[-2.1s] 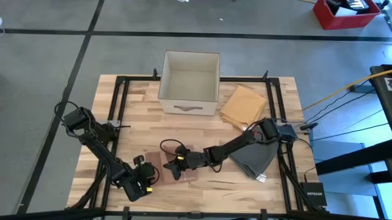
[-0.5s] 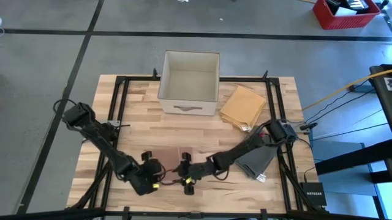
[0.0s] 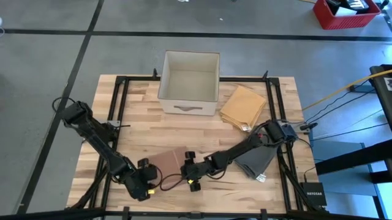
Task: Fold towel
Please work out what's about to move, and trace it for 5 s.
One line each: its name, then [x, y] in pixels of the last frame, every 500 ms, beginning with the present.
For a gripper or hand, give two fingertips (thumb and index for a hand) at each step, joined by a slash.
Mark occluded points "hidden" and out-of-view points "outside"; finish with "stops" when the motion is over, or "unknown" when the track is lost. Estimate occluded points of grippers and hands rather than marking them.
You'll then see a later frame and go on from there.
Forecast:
pink towel: [167, 169] [168, 172] [175, 175] [178, 175] [178, 175] [178, 175] [178, 176] [178, 176] [175, 168] [168, 149] [168, 149]
hand on the right: outside outside outside outside [285, 45]/[287, 50] [229, 40]/[232, 44] [176, 21]/[179, 24] outside outside outside outside
robot's left gripper: [155, 178]/[155, 184] [163, 159]/[165, 165] [165, 175]/[167, 180] [170, 165]/[171, 171] [168, 165]/[170, 170] [178, 155]/[179, 161] [182, 146]/[182, 155] [176, 151]/[175, 157] [167, 146]/[167, 147] [160, 124]/[161, 128] [168, 123]/[169, 131]
robot's right gripper: [181, 178]/[180, 170] [181, 182]/[181, 173] [197, 168]/[195, 160] [196, 167]/[196, 158] [190, 155]/[192, 148] [198, 171]/[199, 163] [196, 179]/[196, 170] [198, 177]/[197, 169] [208, 166]/[208, 158] [215, 158]/[215, 150] [215, 159]/[215, 151]

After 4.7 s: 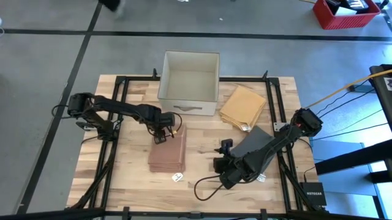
pink towel: [168, 149] [168, 149] [168, 149] [168, 149] [168, 149] [168, 149] [168, 149] [168, 149] [169, 149] [173, 149] [181, 152]
dark gray towel: [254, 152] [254, 152] [253, 152] [231, 157] [223, 160] [222, 160] [222, 160] [222, 161] [219, 166] [212, 173] [195, 172]
robot's left gripper: [160, 126]/[162, 132] [174, 124]/[176, 131] [172, 141]/[173, 149] [178, 144]/[179, 152] [183, 148]/[184, 156] [173, 152]/[174, 160] [172, 152]/[173, 160] [171, 155]/[172, 163] [164, 148]/[166, 156] [163, 148]/[165, 155] [173, 155]/[175, 163]
robot's right gripper: [215, 157]/[215, 149] [226, 161]/[227, 153] [238, 167]/[241, 160] [224, 183]/[222, 174] [222, 181]/[220, 172] [221, 144]/[221, 136] [223, 140]/[223, 134] [224, 145]/[224, 140] [223, 147]/[223, 147] [209, 151]/[209, 151] [197, 153]/[197, 153]

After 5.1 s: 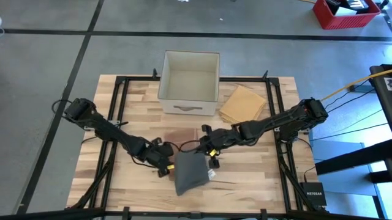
dark gray towel: [192, 172] [186, 162] [184, 158] [183, 155] stops
orange towel: [243, 108] [243, 108] [243, 108] [243, 108] [243, 108] [243, 108] [243, 108] [234, 123] [226, 148] [224, 154] [224, 154]
robot's left gripper: [170, 156]/[172, 163] [153, 148]/[156, 156] [155, 148]/[157, 155] [155, 148]/[158, 156] [157, 150]/[159, 158] [170, 146]/[172, 154] [171, 147]/[173, 155] [171, 147]/[173, 155] [170, 148]/[172, 155] [169, 151]/[171, 159] [169, 152]/[171, 159]
robot's right gripper: [195, 152]/[195, 152] [187, 142]/[187, 142] [182, 135]/[182, 135] [182, 132]/[182, 130] [179, 132]/[180, 127] [216, 140]/[216, 133] [233, 120]/[236, 115] [231, 139]/[233, 134] [224, 170]/[224, 164] [228, 141]/[230, 133] [228, 134]/[231, 126]

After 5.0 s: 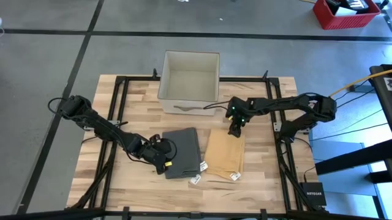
orange towel: [224, 154] [224, 155] [223, 161] [222, 170] [210, 180] [192, 173] [182, 165] [182, 161] [181, 157] [181, 151] [181, 148]
robot's left gripper: [169, 152]/[171, 159] [169, 152]/[171, 159] [169, 152]/[171, 159] [169, 152]/[171, 160] [169, 152]/[171, 159] [166, 149]/[168, 156] [151, 141]/[154, 149] [153, 138]/[155, 145] stops
robot's right gripper: [228, 134]/[231, 126] [226, 143]/[227, 136] [224, 142]/[225, 141] [222, 153]/[222, 152] [214, 173]/[214, 173] [194, 175]/[194, 175] [185, 154]/[185, 154] [182, 146]/[182, 145] [180, 136]/[179, 135] [179, 132]/[179, 131] [181, 127]/[179, 121]

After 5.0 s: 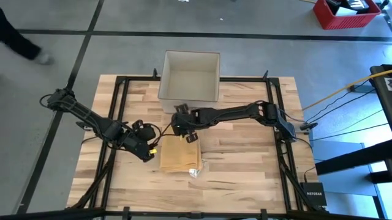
hand on the left: outside outside [92, 23]/[89, 28] [171, 8]/[169, 14] [232, 1]/[229, 5] outside outside outside outside outside outside
robot's left gripper: [155, 137]/[158, 145] [160, 136]/[162, 144] [172, 139]/[172, 145] [170, 122]/[170, 125] [159, 120]/[159, 121] [159, 126]/[159, 126] [155, 126]/[155, 126] [151, 125]/[151, 125] stops
robot's right gripper: [181, 127]/[179, 121] [202, 137]/[200, 128] [215, 133]/[215, 123] [225, 129]/[226, 120] [237, 128]/[237, 128] [240, 132]/[240, 131] [240, 133]/[240, 133] [243, 132]/[243, 132] stops

